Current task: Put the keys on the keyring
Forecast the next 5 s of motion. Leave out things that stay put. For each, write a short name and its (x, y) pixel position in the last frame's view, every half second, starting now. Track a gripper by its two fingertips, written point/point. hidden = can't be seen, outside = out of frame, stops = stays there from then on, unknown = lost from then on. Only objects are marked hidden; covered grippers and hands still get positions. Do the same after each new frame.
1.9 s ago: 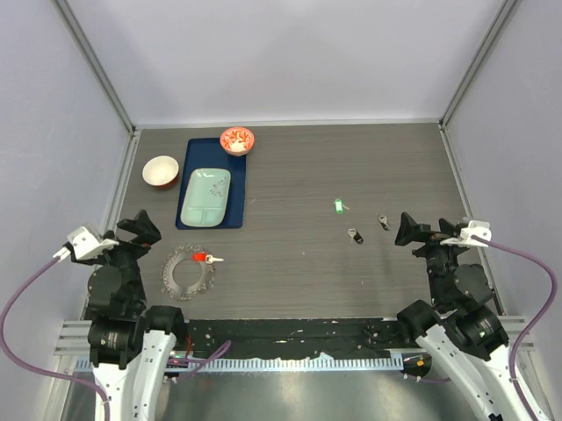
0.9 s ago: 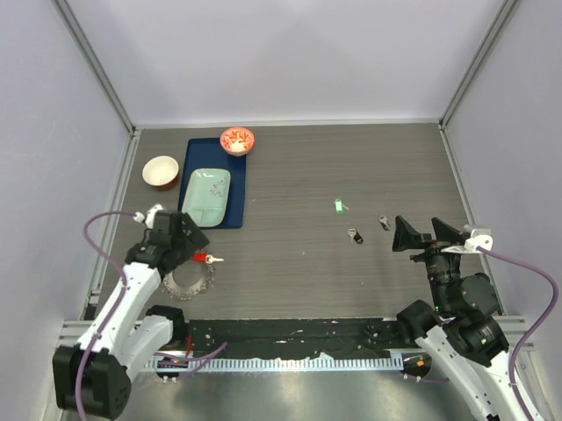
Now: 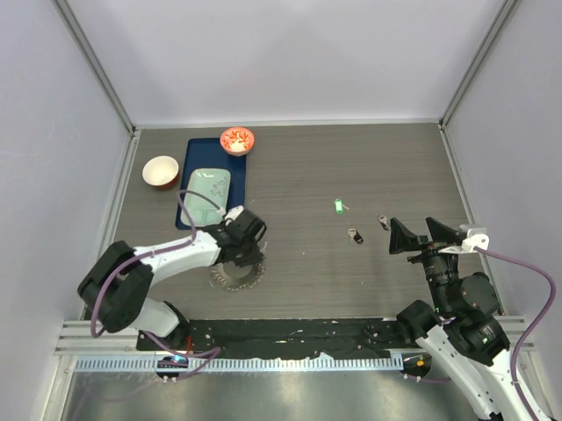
large metal keyring disc: (238, 266) (256, 254) (257, 253) (257, 253) (257, 253) (257, 253) (261, 253) (268, 250) (270, 243) (285, 248) (282, 262)
robot's left gripper: (254, 260)/(259, 258) (268, 228)/(284, 222) (212, 213)/(241, 201) (193, 233)/(223, 224) (192, 235)/(223, 226) (196, 237)/(226, 229) (197, 237)/(228, 231) (199, 238)/(229, 232) (219, 233)/(247, 234) (239, 221)/(262, 235) (263, 227)/(271, 241)
robot's right gripper: (392, 218)/(426, 216) (382, 221)/(415, 215) (337, 220)/(367, 216) (297, 250)/(322, 244) (277, 261)/(285, 259) (275, 267)/(279, 266) (284, 262)/(284, 262) (292, 253)/(292, 253) (288, 238)/(288, 238) (285, 227)/(285, 227) (285, 240)/(285, 240)

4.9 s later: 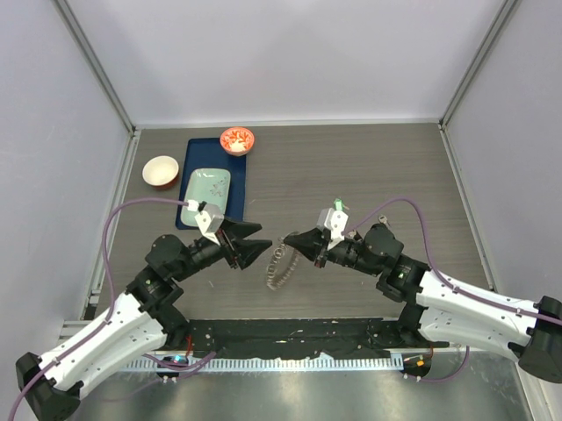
large metal keyring disc: (283, 261) (279, 265) (277, 267) (269, 258) (264, 257) (265, 257) (267, 258) (270, 262) (271, 262) (274, 263) (276, 262)
key with red tag: hidden hidden (296, 261) hidden hidden hidden (248, 264) (244, 262) hidden hidden hidden
robot's left gripper: (261, 226)/(271, 240) (276, 238)/(281, 250) (281, 250)/(281, 251) (270, 242)/(270, 242) (256, 242)/(256, 242) (259, 246)/(259, 246) (261, 247)/(261, 247) (260, 251)/(260, 251) (251, 247)/(256, 249) (247, 245)/(262, 248) (258, 242)/(271, 242)
robot's right gripper: (285, 239)/(285, 239) (284, 248)/(284, 248) (284, 250)/(284, 250) (285, 251)/(295, 231) (278, 256)/(291, 235) (268, 258)/(281, 239) (270, 255)/(274, 250) (274, 255)/(278, 249) (276, 255)/(280, 249) (280, 256)/(284, 250) (282, 255)/(286, 249)

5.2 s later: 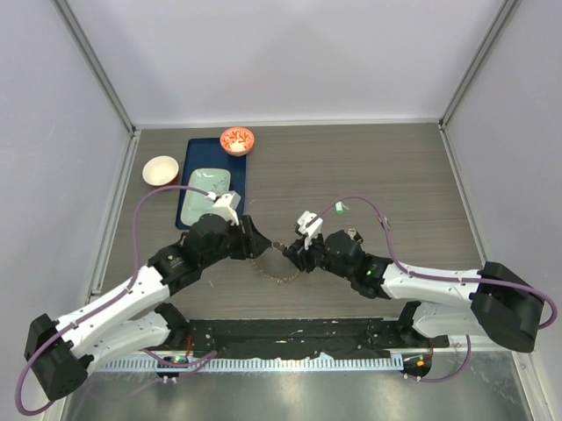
large metal keyring disc: (277, 261) (271, 256) (272, 246) stops
robot's left gripper: (257, 240)/(269, 241) (247, 241)/(260, 242) (244, 247)/(258, 248) (239, 250)/(256, 251) (230, 250)/(252, 251) (231, 250)/(254, 253) (233, 247)/(256, 251) stops
robot's right gripper: (285, 251)/(289, 246) (286, 249)/(291, 246) (286, 242)/(301, 238) (282, 248)/(298, 241) (286, 257)/(301, 252) (298, 251)/(307, 249) (297, 252)/(301, 251) (300, 257)/(304, 257) (297, 255)/(301, 255) stops

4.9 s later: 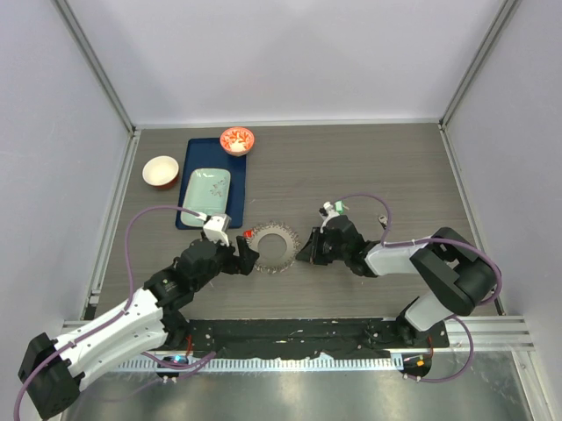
large metal keyring disc: (273, 246) (272, 243) (289, 256) (286, 261) (290, 272) (293, 275) (287, 270) (280, 271) stops
key with red tag: (249, 234) (249, 233) (302, 263) (287, 268) (289, 278) hidden (295, 267) (275, 272) hidden (291, 263) (293, 260)
robot's left gripper: (235, 248)/(257, 252) (240, 245)/(262, 252) (248, 239)/(267, 253) (268, 235)/(279, 260) (279, 242)/(284, 266) (284, 254)/(285, 260) (286, 259)/(286, 259) (282, 261)/(282, 261) stops
robot's right gripper: (298, 257)/(298, 257) (298, 250)/(298, 250) (288, 240)/(288, 240) (291, 246)/(291, 245) (291, 257)/(291, 257) (289, 258)/(289, 258) (288, 258)/(288, 257) (293, 254)/(304, 230) (311, 233)/(335, 218) (295, 264)/(303, 244) (285, 267)/(287, 255)

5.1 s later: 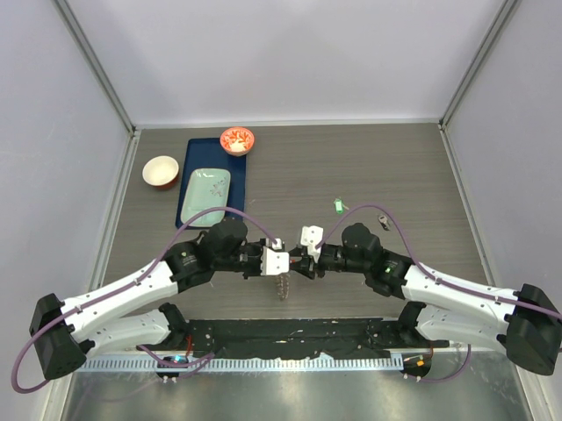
large metal keyring disc: (283, 272) (284, 272) (284, 274) (284, 277) (284, 277) (285, 277) (287, 276) (287, 276) (287, 276) (284, 276) (270, 276)
key with red tag: (293, 260) hidden hidden hidden (289, 275) (291, 275) (291, 273) (291, 272) (291, 269) (289, 268) (279, 273)
robot's left gripper: (280, 263)/(280, 263) (282, 264)/(282, 264) (283, 266)/(283, 266) (282, 258)/(283, 268) (278, 257)/(280, 264) (282, 258)/(283, 266) (283, 262)/(284, 268) (284, 263)/(284, 268) (285, 264)/(286, 266) (282, 261)/(282, 261) (267, 261)/(267, 261)
robot's right gripper: (284, 265)/(286, 254) (283, 265)/(284, 261) (283, 268)/(284, 264) (285, 265)/(285, 265) (287, 266)/(287, 266) (287, 265)/(287, 265) (287, 263)/(287, 263) (287, 264)/(287, 264) (287, 265)/(287, 265) (289, 269)/(293, 248) (301, 243)/(322, 224)

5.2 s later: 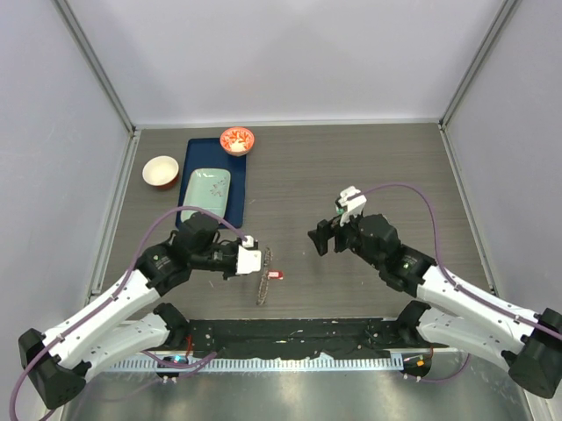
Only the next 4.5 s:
key with black tag: hidden (356, 236) (356, 236) (356, 236) (356, 236) (356, 237) (352, 236) (329, 226) (311, 242) (293, 258)
robot's right gripper: (310, 232)/(334, 218) (337, 227)/(359, 224) (350, 223)/(362, 225) (352, 224)/(360, 226) (352, 226)/(357, 227) (354, 227)/(357, 228) (354, 229)/(354, 229) (325, 219)/(325, 219) (296, 243)/(296, 243) (288, 254)/(288, 254)

